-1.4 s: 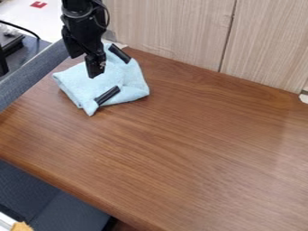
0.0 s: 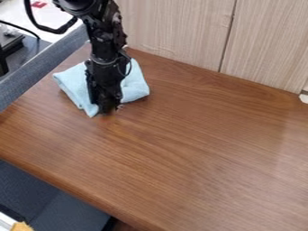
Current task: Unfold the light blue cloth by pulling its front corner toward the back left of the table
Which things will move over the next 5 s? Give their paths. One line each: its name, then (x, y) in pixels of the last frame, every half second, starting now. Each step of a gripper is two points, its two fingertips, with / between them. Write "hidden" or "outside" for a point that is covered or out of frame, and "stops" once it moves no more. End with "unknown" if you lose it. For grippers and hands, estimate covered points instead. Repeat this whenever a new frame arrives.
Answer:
light blue cloth: (103, 80) (104, 80) (103, 80) (97, 74) (98, 76) (98, 77) stops
black robot gripper: (94, 103)/(107, 114) (98, 103)/(104, 106) (93, 75)/(98, 77) (74, 44)/(79, 45) (59, 49)/(64, 51) (48, 56)/(56, 59) (42, 52)/(59, 61) (41, 44)/(62, 56) (43, 33)/(64, 47) (45, 25)/(66, 40) (45, 25)/(66, 40)

